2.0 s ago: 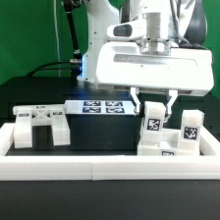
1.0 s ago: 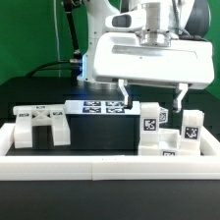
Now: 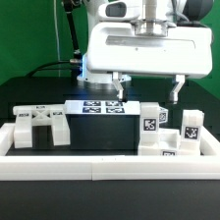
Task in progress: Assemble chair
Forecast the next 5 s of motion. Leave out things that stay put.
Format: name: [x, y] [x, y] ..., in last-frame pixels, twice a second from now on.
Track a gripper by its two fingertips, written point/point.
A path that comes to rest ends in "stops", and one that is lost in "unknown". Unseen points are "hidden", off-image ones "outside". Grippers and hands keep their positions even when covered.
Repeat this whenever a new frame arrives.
white chair leg: [150, 124] [150, 124] [150, 124] [149, 124] [148, 124] [149, 124] [152, 125] [155, 126] [158, 126] stops
white chair seat: [169, 146] [169, 146] [169, 146] [169, 146] [169, 146] [169, 146] [172, 147] [175, 148] [178, 148] stops
white chair leg: [192, 131] [192, 131] [192, 131] [192, 131] [191, 130] [192, 131] [194, 132] [198, 133] [200, 133] stops
gripper: [127, 100]/[166, 103] [129, 101]/[169, 101] [128, 104]/[169, 104] [127, 110]/[167, 110] [138, 112]/[156, 112] [139, 111]/[156, 113] [142, 111]/[156, 115] [147, 112]/[155, 116] [151, 112]/[155, 117] [148, 108]/[170, 119] [143, 111]/[178, 118]

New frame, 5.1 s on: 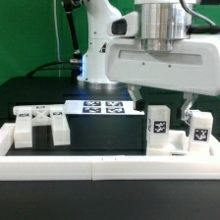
gripper: [143, 111]/[179, 118] [139, 113]/[180, 116] [144, 114]/[172, 114] [149, 114]/[167, 115] [151, 113]/[166, 116] [154, 114]/[164, 118] [157, 114]/[162, 118] [154, 112]/[165, 121] [148, 112]/[177, 121] [141, 114]/[179, 119] [138, 115]/[179, 118]

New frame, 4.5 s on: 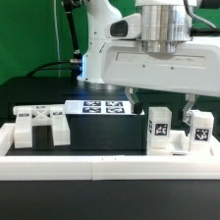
gripper: [141, 114]/[179, 119] [138, 115]/[179, 118] [138, 117]/[176, 117] [148, 116]/[166, 117] [151, 116]/[167, 119] [154, 116]/[166, 120] [162, 116]/[168, 121] [156, 114]/[173, 122] [148, 115]/[182, 121] [142, 117]/[183, 119] [139, 118]/[179, 118]

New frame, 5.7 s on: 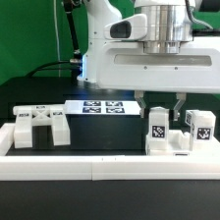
white chair leg: [158, 130] [163, 130] [164, 131] [164, 131] [164, 131] [165, 131] [165, 131] [164, 131] [161, 131] stops
gripper: [150, 118]/[169, 119] [156, 117]/[171, 120] [160, 117]/[169, 121] [161, 117]/[168, 121] [152, 115]/[180, 123] [146, 116]/[184, 121] [142, 118]/[183, 119] [141, 119]/[181, 119] [151, 118]/[170, 119] [151, 117]/[169, 119] [157, 117]/[170, 121]

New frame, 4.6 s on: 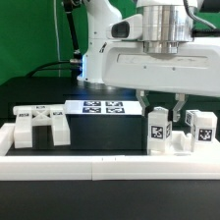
white chair leg: [159, 132] [162, 132] [161, 132] [161, 132] [161, 132] [162, 132] [161, 132] [158, 132] [154, 131] [152, 130] [151, 130]
white chair seat: [181, 148] [181, 148] [181, 148] [180, 148] [180, 148] [180, 148] [180, 148] [178, 148] [174, 148] [172, 148] [172, 147]
white chair leg: [204, 132] [205, 133] [204, 133] [204, 133] [204, 133] [204, 133] [203, 133] [201, 134] [197, 134] [194, 133] [194, 133]
gripper: [152, 117]/[170, 120] [158, 117]/[169, 121] [160, 117]/[167, 121] [153, 115]/[176, 123] [146, 116]/[183, 122] [141, 119]/[182, 123] [141, 120]/[177, 122] [150, 120]/[168, 121] [147, 118]/[164, 121] [138, 116]/[167, 121] [138, 101]/[176, 105]

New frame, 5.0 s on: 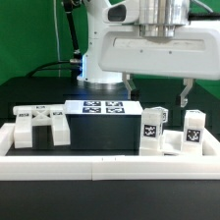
white chair leg: [151, 130] [151, 130] [151, 130] [151, 130] [151, 130] [151, 130] [151, 130] [151, 130] [149, 129] [145, 127] [138, 112]
white chair seat: [172, 147] [172, 147] [172, 147] [172, 147] [172, 147] [172, 147] [172, 147] [172, 147] [169, 146] [164, 145] [158, 133]
white chair leg: [194, 133] [194, 133] [194, 133] [194, 133] [194, 133] [194, 133] [194, 133] [194, 133] [191, 132] [186, 131] [181, 115]
gripper: [138, 101]/[176, 105] [138, 94]/[176, 98] [142, 94]/[180, 97] [143, 110]/[180, 114] [137, 115]/[173, 119] [127, 117]/[163, 121] [137, 128]/[172, 132] [137, 135]/[171, 140] [139, 139]/[166, 143] [146, 140]/[159, 142] [142, 126]/[155, 128]

